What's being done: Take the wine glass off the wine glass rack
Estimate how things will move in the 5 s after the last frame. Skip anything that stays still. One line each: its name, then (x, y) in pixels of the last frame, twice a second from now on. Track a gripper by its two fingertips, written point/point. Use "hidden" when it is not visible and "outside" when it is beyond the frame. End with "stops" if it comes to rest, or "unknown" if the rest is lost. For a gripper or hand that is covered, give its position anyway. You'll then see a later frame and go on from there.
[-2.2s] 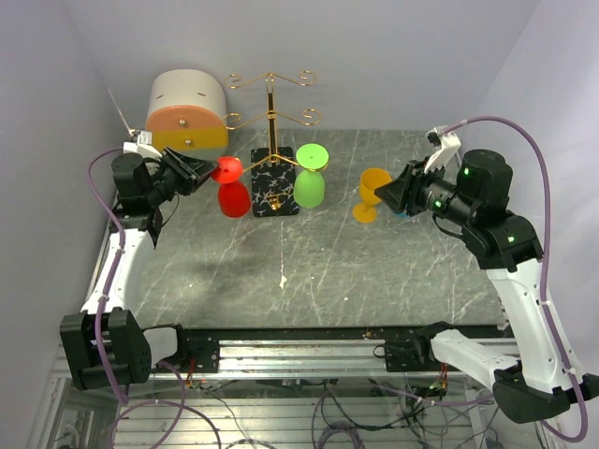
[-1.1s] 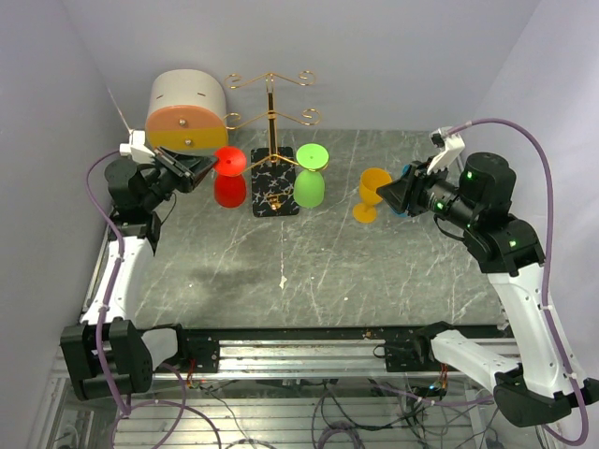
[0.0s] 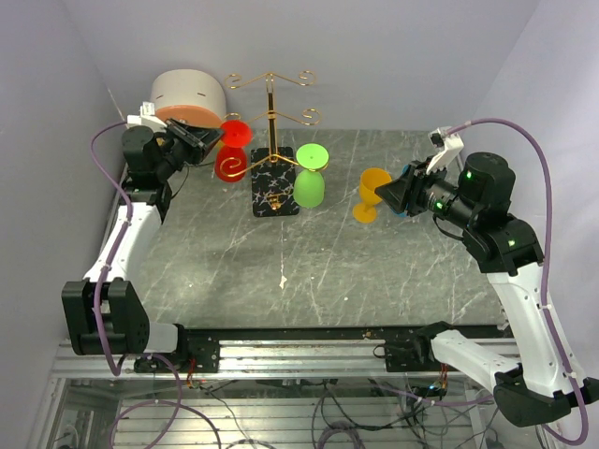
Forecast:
red wine glass: (233, 152) (230, 152) (227, 154) (225, 166) (228, 190) (230, 190) (241, 192) (294, 151) (379, 107) (432, 180) (439, 212)
robot's left gripper: (222, 132)/(222, 131) (203, 94)/(203, 93) (186, 116)/(186, 116) (181, 160)/(181, 160) (176, 190)/(176, 190) (181, 188)/(181, 188) (181, 181)/(179, 181) (181, 191)/(178, 186) (186, 185)/(193, 178) (202, 167)/(208, 164) (251, 155)/(258, 155)
robot's right gripper: (377, 188)/(386, 186) (373, 186)/(381, 184) (337, 180)/(339, 172) (315, 176)/(306, 163) (299, 174)/(284, 164) (283, 186)/(265, 176) (270, 185)/(268, 185) (319, 189)/(318, 188) (388, 117)/(391, 118) (448, 184)/(450, 184) (417, 207)/(419, 207)

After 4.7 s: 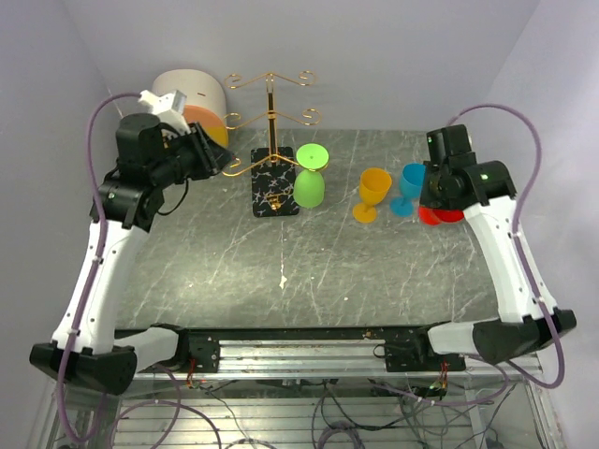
red wine glass: (444, 209) (434, 214) (427, 217) (422, 218) stops
robot's left gripper: (228, 157)/(234, 156) (258, 155)/(267, 155) (265, 153)/(276, 153) (269, 153)/(282, 154) (281, 140)/(294, 139) (295, 151)/(307, 149) (302, 151)/(308, 150) (309, 155)/(312, 154) (315, 151)/(318, 150) (317, 156)/(320, 155) (318, 159)/(318, 159)
robot's right gripper: (430, 203)/(432, 203) (423, 209)/(425, 209) (415, 212)/(417, 213) (414, 208)/(421, 209) (436, 179)/(444, 181) (431, 179)/(440, 181) stops

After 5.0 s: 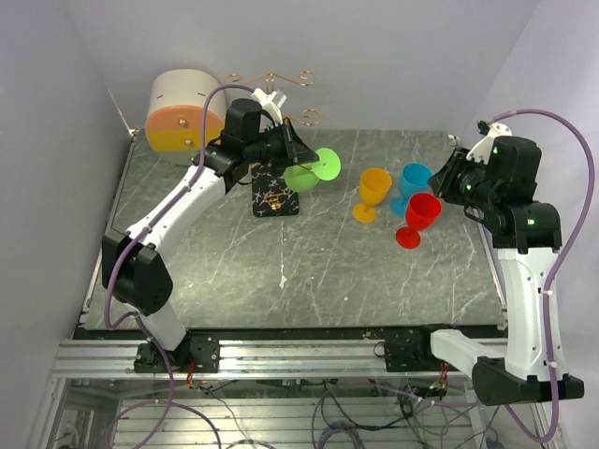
green wine glass: (312, 170) (295, 159) (308, 145) (316, 136) (300, 142) (287, 168) (280, 186) (282, 190) (310, 190) (348, 190) (376, 199)
robot's left gripper: (318, 159)/(318, 159) (296, 147)/(296, 147) (299, 134)/(299, 134) (314, 115)/(314, 115) (265, 135)/(265, 135) (248, 181)/(248, 181) (232, 202)/(232, 202) (238, 202)/(238, 202) (228, 191)/(229, 194) (173, 213)/(182, 211) (175, 231)/(184, 230)
robot's right gripper: (430, 179)/(438, 181) (429, 179)/(437, 181) (424, 180)/(432, 182) (418, 177)/(426, 179) (377, 163)/(383, 159) (346, 195)/(335, 174) (336, 197)/(319, 177) (317, 196)/(309, 189) (331, 215)/(329, 213) (352, 164)/(353, 163) (378, 203)/(380, 203)

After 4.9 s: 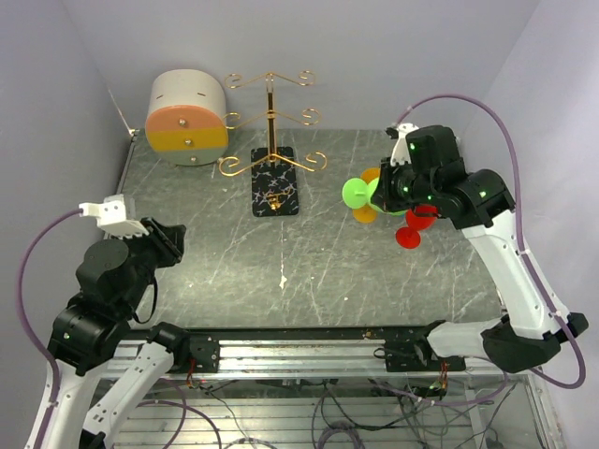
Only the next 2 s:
green wine glass: (376, 195) (377, 210) (378, 226) (373, 229) (370, 227)
robot's left gripper: (174, 227)/(183, 225) (181, 236)/(189, 235) (187, 239)/(195, 237) stops
robot's right gripper: (373, 199)/(374, 199) (379, 216)/(381, 216) (367, 231)/(369, 231) (357, 218)/(374, 215) (378, 194)/(415, 195)

